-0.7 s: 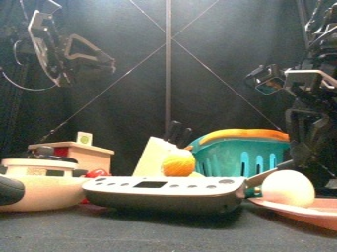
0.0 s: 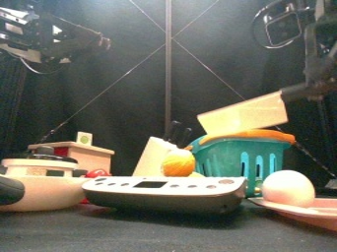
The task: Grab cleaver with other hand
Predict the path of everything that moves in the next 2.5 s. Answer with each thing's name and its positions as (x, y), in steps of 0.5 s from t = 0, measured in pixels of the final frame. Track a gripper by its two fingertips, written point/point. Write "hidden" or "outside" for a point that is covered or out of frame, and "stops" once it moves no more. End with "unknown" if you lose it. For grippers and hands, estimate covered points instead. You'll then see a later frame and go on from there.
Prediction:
toy cleaver with black handle: (254, 110) (205, 51) (195, 49) (194, 50) stops
left gripper: (109, 45)/(101, 42) (136, 48)/(143, 47) (142, 52)/(147, 49) (146, 49)/(148, 47) (150, 47)/(148, 45) (152, 46)/(148, 44)
right gripper: (315, 97)/(311, 89) (265, 32)/(263, 39) (252, 32)/(250, 40) (250, 32)/(249, 40) stops

